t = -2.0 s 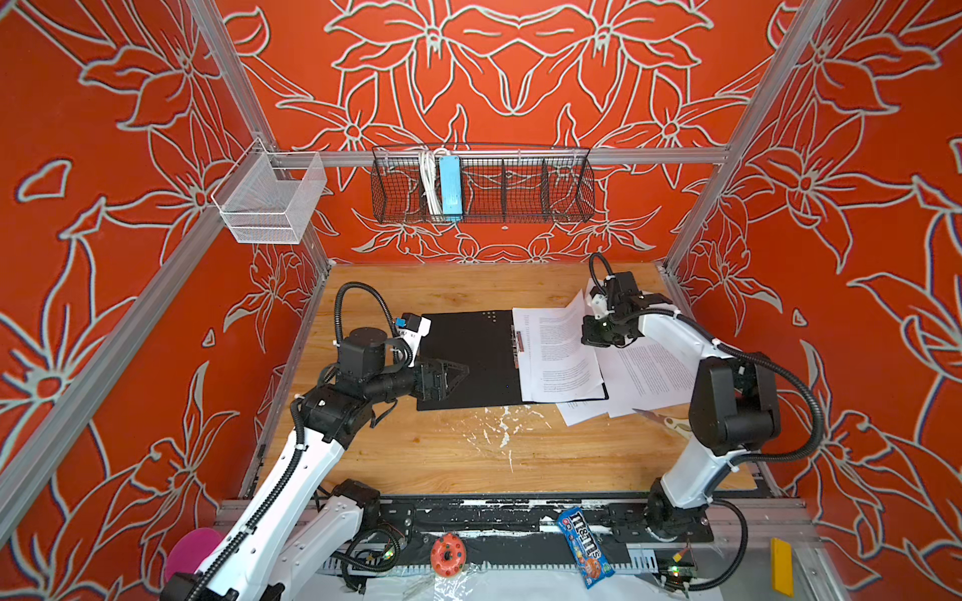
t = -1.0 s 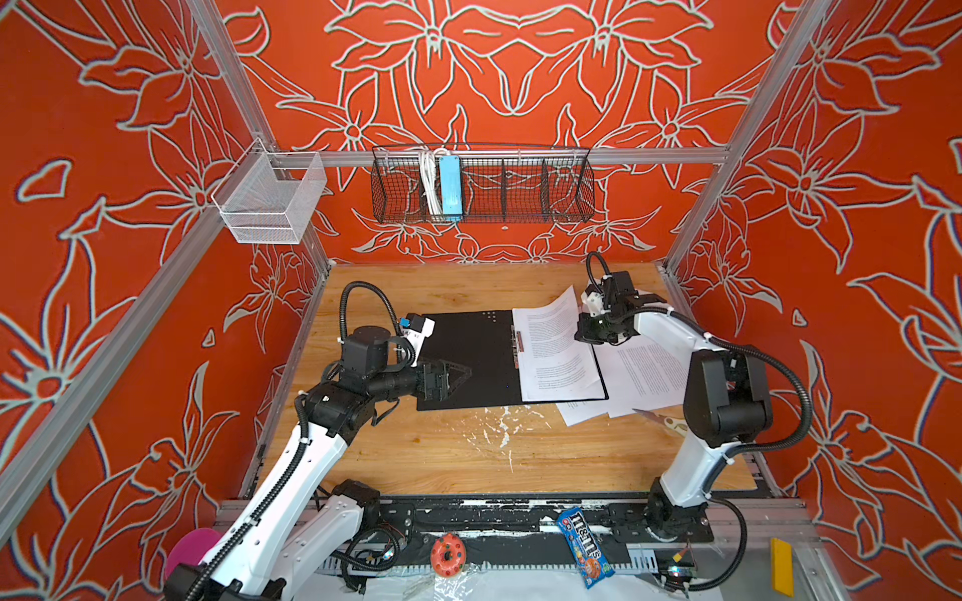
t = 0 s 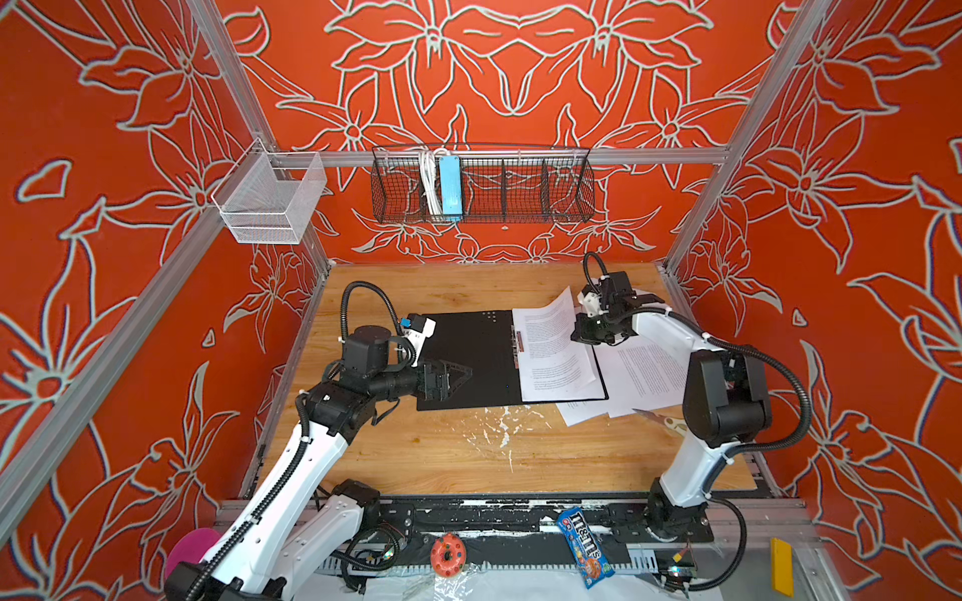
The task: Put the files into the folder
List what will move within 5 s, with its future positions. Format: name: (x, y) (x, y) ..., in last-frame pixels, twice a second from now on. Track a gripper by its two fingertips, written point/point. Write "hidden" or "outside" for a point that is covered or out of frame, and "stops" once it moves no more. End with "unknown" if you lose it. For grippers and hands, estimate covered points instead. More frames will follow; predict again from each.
black folder: (511, 359) (511, 359) (511, 359) (511, 359) (511, 359) (511, 359) (511, 359) (511, 359) (511, 359) (507, 359) (477, 360)
printed paper sheet: (553, 350) (553, 350) (556, 351) (557, 354) (558, 355) (558, 355) (558, 355) (558, 355) (558, 354) (552, 351) (523, 355)
right gripper: (570, 335)/(571, 340) (568, 335)/(570, 340) (566, 334)/(567, 341) (569, 323)/(571, 339) (538, 323)/(541, 344) (515, 332)/(518, 353) (513, 333)/(516, 353) (511, 334)/(514, 352) (511, 334)/(514, 352) (506, 334)/(509, 352) (479, 339)/(485, 356)

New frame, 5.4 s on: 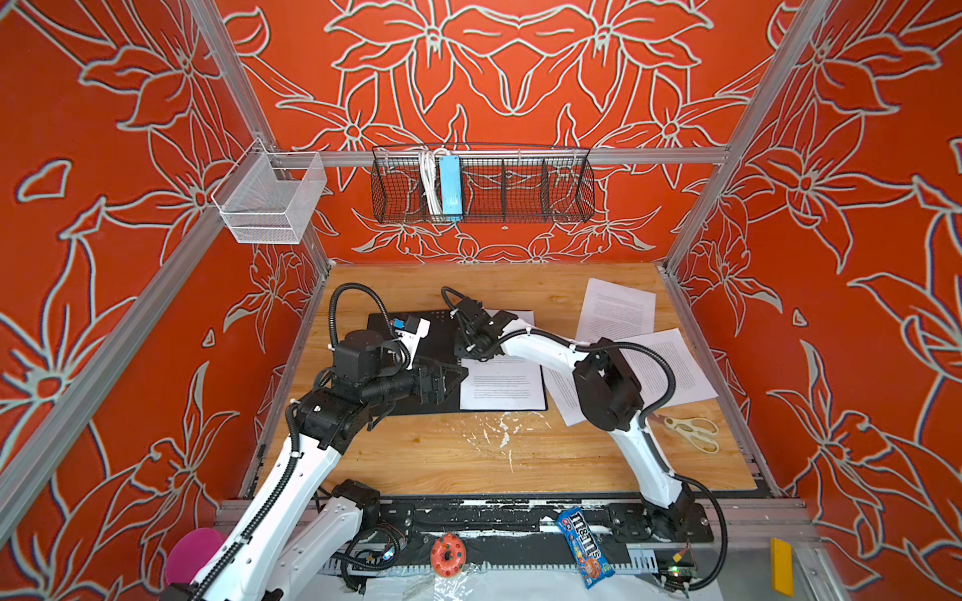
black folder: (454, 361) (441, 365) (433, 368) stops
printed paper sheet: (501, 359) (489, 364) stops
printed paper sheet: (648, 371) (648, 371) (648, 371) (648, 371) (648, 371) (648, 371) (648, 371) (647, 371) (636, 356) (628, 346) (626, 345)
left gripper: (467, 370)/(449, 391) (464, 370)/(446, 393) (460, 369)/(443, 393) (457, 365)/(440, 392) (490, 372)/(475, 393) (567, 381)/(558, 391) (584, 369)/(582, 385) (585, 377)/(582, 394) (587, 392)/(586, 410) (592, 401)/(595, 421) (589, 398)/(593, 419)
right gripper: (458, 343)/(466, 359) (446, 347)/(455, 364) (460, 348)/(467, 365) (525, 341)/(524, 361) (575, 350)/(567, 370) (595, 382)/(590, 398) (587, 399)/(600, 416) (587, 398)/(599, 415) (595, 374)/(592, 392) (603, 360)/(592, 378) (600, 364)/(594, 382)

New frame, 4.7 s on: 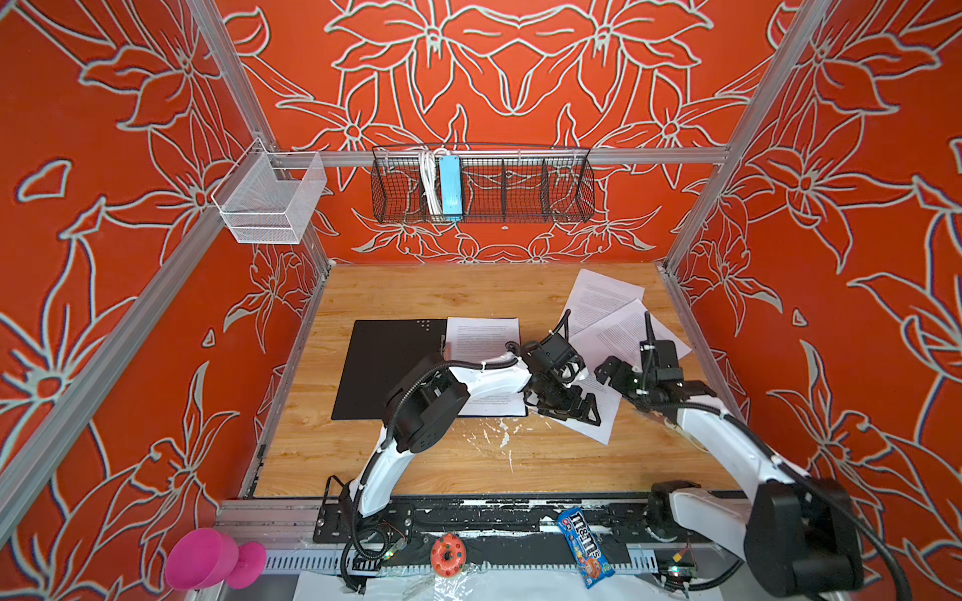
printed paper sheet: (583, 388) (577, 381) (571, 374) stops
printed paper sheet: (628, 346) (625, 344) (621, 343) (611, 338) (599, 333) stops
left gripper: (594, 403)/(598, 424) (586, 395)/(590, 416) (579, 388)/(582, 409) (578, 386)/(581, 408) (579, 386)/(583, 409) (577, 384)/(583, 406) (575, 383)/(582, 406) (574, 383)/(582, 406) (574, 383)/(582, 406) (576, 380)/(584, 403) (582, 373)/(589, 397)
right gripper: (606, 359)/(595, 377) (595, 367)/(594, 385) (585, 375)/(592, 394) (580, 372)/(594, 393) (576, 366)/(596, 390) (573, 358)/(598, 383) (575, 338)/(604, 366) (578, 348)/(608, 374) (585, 364)/(613, 387) (592, 368)/(615, 388) (597, 376)/(613, 389)

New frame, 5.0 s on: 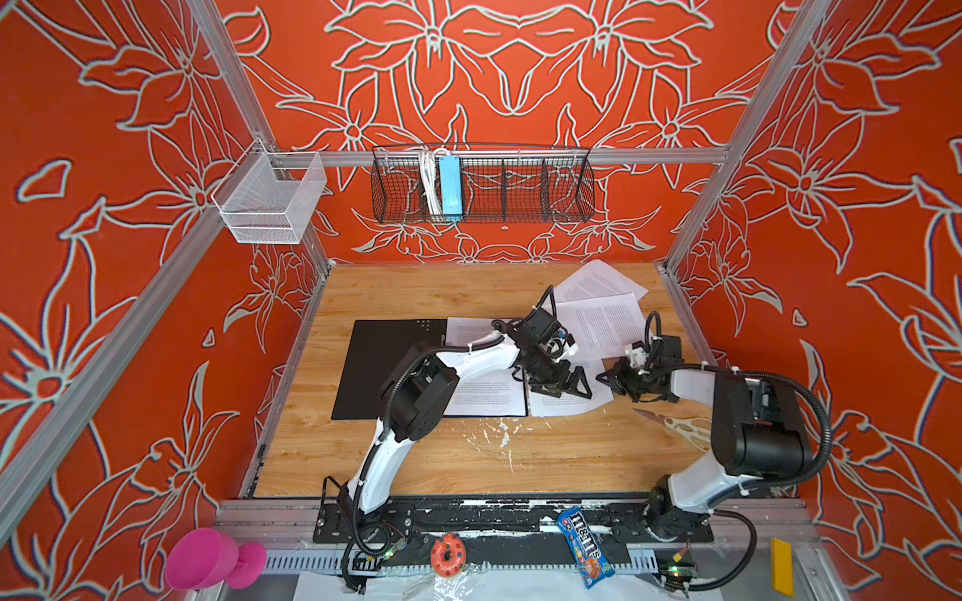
printed paper sheet: (570, 367) (574, 361) (591, 335) (574, 319) (530, 322) (487, 323) (485, 339) (483, 356) (483, 363) stops
printed paper sheet: (600, 328) (604, 328) (600, 304) stops
left gripper: (582, 373)/(589, 397) (577, 361)/(555, 373) (499, 388)/(476, 418) (471, 398)/(449, 433) (461, 392)/(443, 429) (463, 392)/(445, 427) (465, 389)/(446, 423) stops
right gripper: (597, 376)/(613, 389) (604, 368)/(612, 376) (621, 343)/(627, 349) (597, 323)/(603, 329) (521, 315)/(527, 321) (506, 307)/(511, 313) (508, 333)/(512, 339) (510, 359)/(514, 365) (509, 370)/(512, 376) stops

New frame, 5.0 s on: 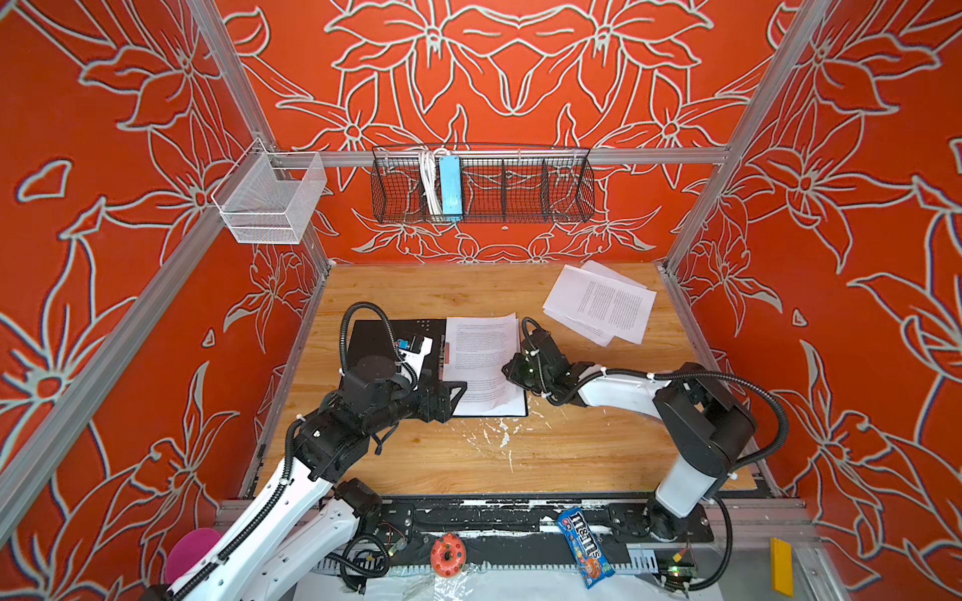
printed paper sheet: (600, 304) (600, 304) (600, 304) (600, 304) (600, 304) (600, 304) (597, 311) (591, 339) (593, 350) stops
printed paper sheet: (595, 302) (595, 302) (595, 302) (595, 302) (595, 302) (595, 302) (594, 310) (588, 338) (588, 349) stops
left gripper: (467, 386)/(448, 418) (467, 385)/(448, 418) (465, 384)/(447, 415) (461, 379)/(445, 410) (457, 373)/(442, 404) (454, 368)/(439, 398) (454, 364)/(438, 393) (477, 368)/(459, 393) (546, 364)/(532, 382) (585, 325)/(583, 343) (586, 328)/(586, 346)
right gripper: (502, 368)/(507, 376) (498, 364)/(505, 377) (519, 345)/(514, 365) (591, 310)/(582, 328) (628, 302)/(615, 317) (606, 282)/(592, 299) (587, 292)/(579, 310) (577, 332)/(598, 354) (605, 340)/(629, 366) (625, 362)/(648, 391) (628, 365)/(648, 392)

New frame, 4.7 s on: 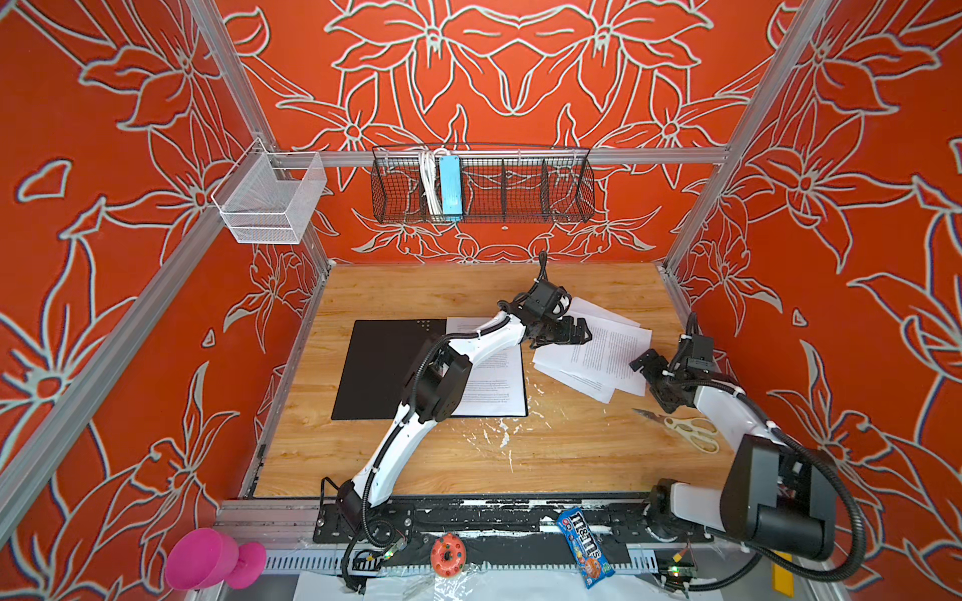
right gripper: (630, 364)/(649, 391) (626, 367)/(647, 393) (621, 361)/(643, 389) (628, 354)/(647, 384) (635, 348)/(655, 379) (621, 337)/(641, 369) (607, 323)/(627, 360) (593, 329)/(612, 368) (588, 326)/(603, 369) (589, 324)/(600, 370) (606, 331)/(615, 379)

